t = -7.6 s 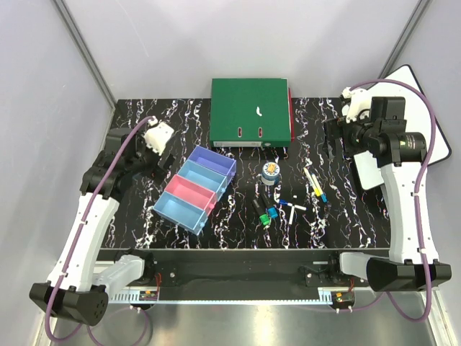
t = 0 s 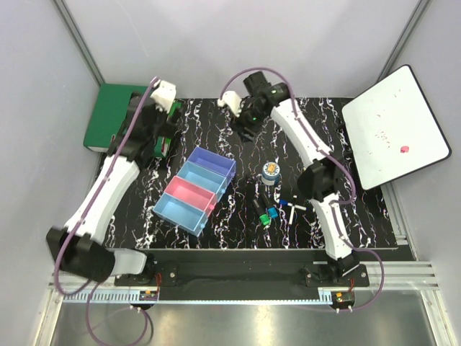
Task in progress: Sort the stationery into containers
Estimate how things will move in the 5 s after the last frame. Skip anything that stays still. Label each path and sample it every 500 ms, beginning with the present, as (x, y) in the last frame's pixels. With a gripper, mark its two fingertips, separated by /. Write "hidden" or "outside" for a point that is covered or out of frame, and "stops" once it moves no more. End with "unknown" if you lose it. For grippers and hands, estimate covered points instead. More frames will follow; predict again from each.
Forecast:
blue, pink and purple organizer: (195, 190) (195, 190) (195, 190) (195, 190) (195, 190) (197, 191) (204, 176) (226, 149) (253, 130) (254, 136) (250, 151)
robot's left gripper: (140, 111)/(168, 121) (129, 130)/(159, 139) (129, 135)/(158, 145) (130, 137)/(159, 147) (129, 138)/(158, 148) (129, 138)/(158, 148) (129, 138)/(159, 149) (137, 138)/(164, 151) (146, 136)/(171, 151) (148, 134)/(173, 149) (150, 131)/(175, 146)
robot's right gripper: (242, 142)/(247, 128) (223, 166)/(224, 154) (214, 169)/(215, 159) (210, 173)/(211, 164) (210, 175)/(211, 167) (210, 174)/(210, 174) (212, 167)/(212, 167) (257, 134)/(257, 134) (270, 130)/(270, 130) (273, 138)/(273, 138) (269, 151)/(269, 151)

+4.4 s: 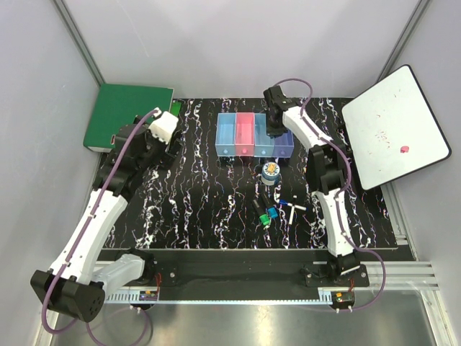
blue, pink and purple organizer: (254, 135) (249, 150) (249, 155) (243, 157) (241, 156) (241, 156) (246, 154) stops
robot's left gripper: (148, 134)/(173, 149) (149, 131)/(175, 146) (151, 131)/(176, 146) (151, 131)/(176, 146) (150, 130)/(176, 145) (151, 129)/(176, 145) (156, 130)/(180, 146) (156, 129)/(180, 145) (160, 131)/(183, 148) (165, 139)/(186, 158) (167, 142)/(187, 163)
robot's right gripper: (273, 138)/(273, 138) (269, 150)/(269, 150) (271, 156)/(271, 156) (262, 157)/(262, 157) (260, 158)/(260, 158) (260, 158)/(260, 158) (267, 158)/(267, 158) (260, 160)/(275, 160) (261, 140)/(276, 138) (308, 165)/(320, 160) (318, 183)/(325, 180)

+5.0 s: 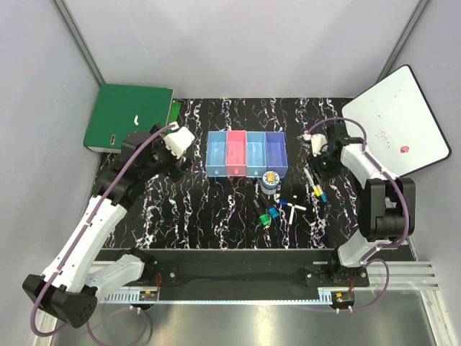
white marker with light blue cap: (319, 188) (319, 188) (322, 186) (322, 184) (318, 145) (286, 142) (276, 146) (275, 150) (274, 154) stops
robot's right gripper: (315, 184)/(322, 180) (319, 184)/(326, 182) (317, 183)/(323, 182) (319, 181)/(319, 181) (321, 143)/(321, 143) (287, 137)/(287, 137) (277, 143)/(277, 143) (275, 147)/(275, 147) (274, 145)/(276, 145) (282, 138)/(285, 138) (306, 181)/(317, 178)

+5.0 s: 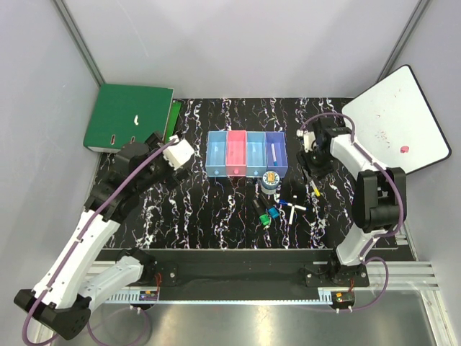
white marker with yellow cap: (312, 182) (312, 182) (315, 181) (312, 159) (308, 136) (293, 129) (276, 142) (274, 149) (271, 155) hidden hidden
robot's left gripper: (163, 145)/(182, 168) (164, 146)/(183, 169) (167, 144)/(185, 167) (167, 140)/(185, 164) (167, 141)/(186, 165) (167, 144)/(185, 168) (168, 146)/(186, 170) (169, 146)/(186, 170) (169, 146)/(187, 170) (182, 148)/(197, 172) (236, 144)/(245, 168)
robot's right gripper: (306, 183)/(317, 179) (309, 186)/(320, 183) (313, 184)/(318, 183) (316, 181)/(316, 181) (309, 147)/(309, 147) (289, 134)/(289, 134) (277, 146)/(277, 146) (274, 150)/(275, 150) (273, 152)/(277, 152) (279, 140)/(283, 139) (327, 109)/(335, 106)

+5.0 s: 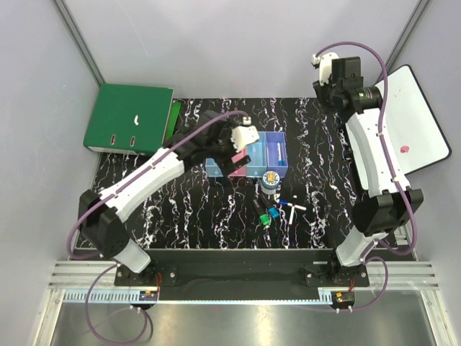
robot's left gripper: (229, 143)/(239, 167) (263, 157)/(266, 181) (269, 158)/(266, 182) (272, 169)/(267, 189) (273, 169)/(269, 186) (274, 171)/(270, 185) (273, 177)/(271, 182) (272, 176)/(271, 182) (262, 157)/(261, 164) (211, 138)/(212, 143) (218, 139)/(219, 144)
robot's right gripper: (323, 107)/(330, 104) (343, 116)/(352, 113) (347, 120)/(355, 117) (349, 122)/(357, 119) (350, 124)/(358, 121) stops

